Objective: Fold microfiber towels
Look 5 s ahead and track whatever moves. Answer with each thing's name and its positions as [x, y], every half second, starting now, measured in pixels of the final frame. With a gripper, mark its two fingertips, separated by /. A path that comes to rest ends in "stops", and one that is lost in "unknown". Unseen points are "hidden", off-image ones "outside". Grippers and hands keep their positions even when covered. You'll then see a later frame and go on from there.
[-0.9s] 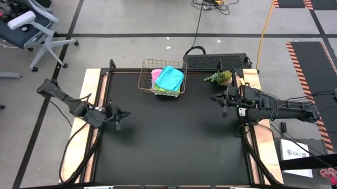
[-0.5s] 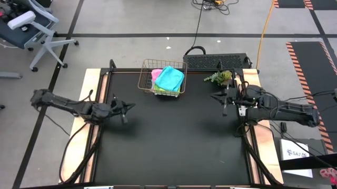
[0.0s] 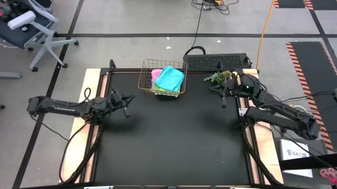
left gripper: [135, 95]/[135, 96] [137, 98]/[137, 99] [135, 98]/[135, 99] [134, 100]/[134, 101] [135, 105]/[135, 106] stops
right gripper: [209, 88]/[209, 89] [209, 100]/[209, 101] [212, 100]/[212, 101] [213, 98]/[213, 99] [213, 95]/[212, 96] stops

